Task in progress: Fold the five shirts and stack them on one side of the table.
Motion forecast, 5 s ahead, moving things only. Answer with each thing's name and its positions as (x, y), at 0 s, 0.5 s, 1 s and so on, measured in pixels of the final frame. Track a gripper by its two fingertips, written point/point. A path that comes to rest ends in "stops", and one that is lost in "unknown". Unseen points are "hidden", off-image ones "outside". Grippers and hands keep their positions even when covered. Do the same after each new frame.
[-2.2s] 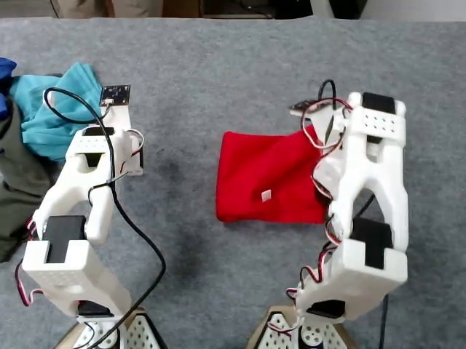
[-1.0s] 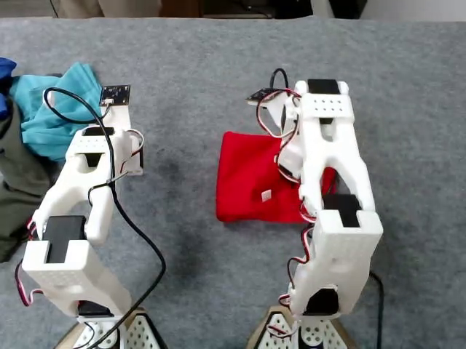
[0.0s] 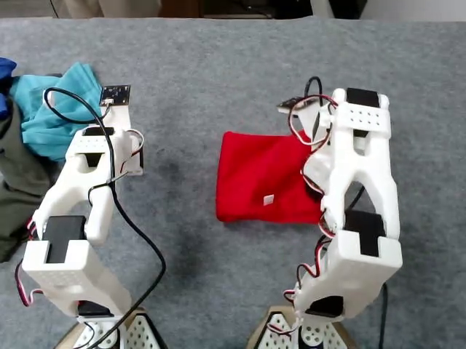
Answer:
red shirt: (275, 177) (275, 178) (275, 179) (284, 179) (296, 179) (296, 180) (289, 181) (284, 181) (286, 179) (289, 176) (290, 175)
left gripper: (120, 173)/(129, 173) (120, 173)/(129, 173) (120, 173)/(129, 173) (120, 173)/(129, 173) (120, 173)/(129, 173) (145, 166)/(156, 166) (187, 154)/(200, 156) (221, 143)/(236, 145) (221, 136)/(235, 138) (222, 129)/(234, 131) (228, 133)/(238, 135)
right gripper: (317, 179)/(322, 172) (316, 179)/(321, 171) (315, 178)/(320, 171) (333, 179)/(339, 172) (355, 183)/(361, 176) (353, 177)/(360, 167) (339, 163)/(348, 150) (329, 152)/(340, 136) (335, 146)/(344, 134) (341, 140)/(349, 131) (340, 161)/(348, 151)

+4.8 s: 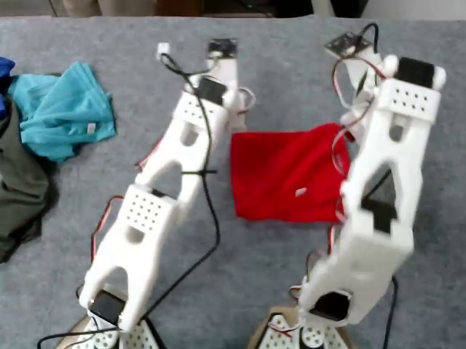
left gripper: (222, 125)/(233, 127) (237, 145)/(245, 147) (236, 145)/(244, 148) (236, 145)/(244, 148) (224, 137)/(234, 139) (210, 126)/(222, 129) (207, 136)/(220, 139) (222, 177)/(234, 181) (219, 181)/(233, 185) (198, 165)/(212, 168) (151, 155)/(164, 155)
right gripper: (345, 137)/(352, 129) (331, 198)/(341, 184) (351, 218)/(362, 206) (339, 204)/(350, 191) (340, 191)/(352, 177) (343, 179)/(357, 164) (341, 180)/(356, 166) (330, 202)/(346, 189) (327, 210)/(341, 200) (328, 209)/(337, 203) (347, 204)/(354, 199)

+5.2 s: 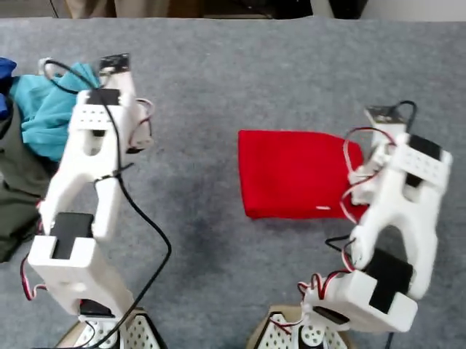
red shirt: (303, 176) (335, 186) (300, 174) (269, 174) (274, 169) (280, 169) (285, 170) (285, 171) (283, 172) (280, 172) (279, 172)
left gripper: (126, 152)/(139, 151) (104, 159)/(116, 156) (82, 169)/(94, 164) (49, 180)/(61, 174) (49, 178)/(61, 172) (56, 174)/(68, 169) (60, 171)/(71, 167) stops
right gripper: (360, 201)/(367, 196) (402, 217)/(408, 212) (301, 145)/(308, 139) (226, 144)/(231, 136) (286, 159)/(293, 151) (311, 153)/(317, 146) (328, 163)/(335, 156) (330, 189)/(337, 182) (324, 198)/(330, 192) (316, 199)/(322, 193) (310, 197)/(317, 191)

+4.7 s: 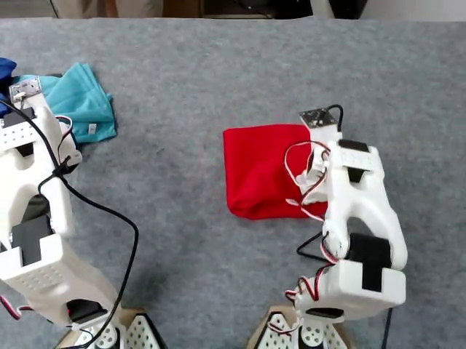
red shirt: (279, 172) (278, 172) (309, 179) (376, 220) (426, 270) (434, 283) stops
right gripper: (310, 198)/(317, 192) (310, 196)/(317, 190) (344, 202)/(350, 196) (404, 257)/(411, 253) (442, 324)/(449, 321) (451, 335)/(459, 334) outside outside outside (320, 186)/(339, 169) (322, 187)/(341, 169)

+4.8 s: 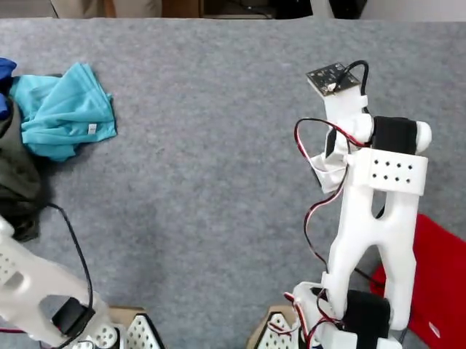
dark olive shirt: (13, 173) (19, 172) (20, 171) (17, 169) (15, 163) (38, 157) (108, 173) (142, 189) (146, 190) stops
turquoise shirt: (63, 112) (63, 112) (63, 112) (63, 112) (63, 112) (71, 113) (95, 117) (100, 119) (97, 117) (53, 123) (6, 132)
royal blue shirt: (3, 86) (3, 86) (3, 86) (3, 86) (3, 86) (4, 88) (6, 95) stops
left gripper: outside outside (49, 173)/(71, 164) outside outside outside (157, 196)/(166, 199) (77, 150)/(119, 113) (81, 140)/(95, 132) outside outside
right gripper: (320, 186)/(339, 169) (327, 188)/(345, 171) (334, 191)/(352, 173) (337, 191)/(355, 174) (337, 191)/(355, 174) (337, 191)/(355, 174) (337, 191)/(355, 174) (327, 190)/(345, 173) (323, 189)/(341, 171) (311, 190)/(329, 171) (293, 191)/(311, 170)

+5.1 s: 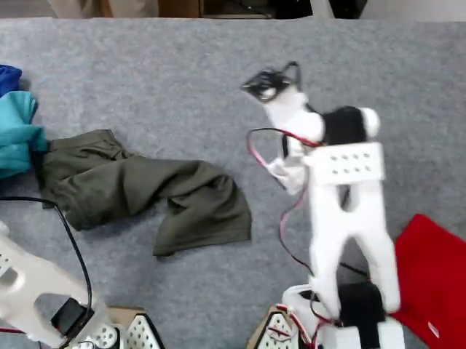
dark olive shirt: (146, 190) (146, 190) (151, 189) (193, 180) (264, 169) (266, 170) stops
left gripper: outside outside outside outside outside outside outside (0, 182)/(21, 157) (20, 174)/(49, 153) (73, 168)/(102, 154) (140, 168)/(161, 161)
right gripper: (285, 189)/(302, 167) (197, 180)/(209, 158) (182, 178)/(186, 165) (245, 156)/(249, 149) (321, 164)/(328, 155) (297, 211)/(307, 197) (275, 237)/(287, 218) (262, 206)/(273, 187) (259, 173)/(270, 154) (275, 172)/(287, 153) (301, 185)/(315, 167)

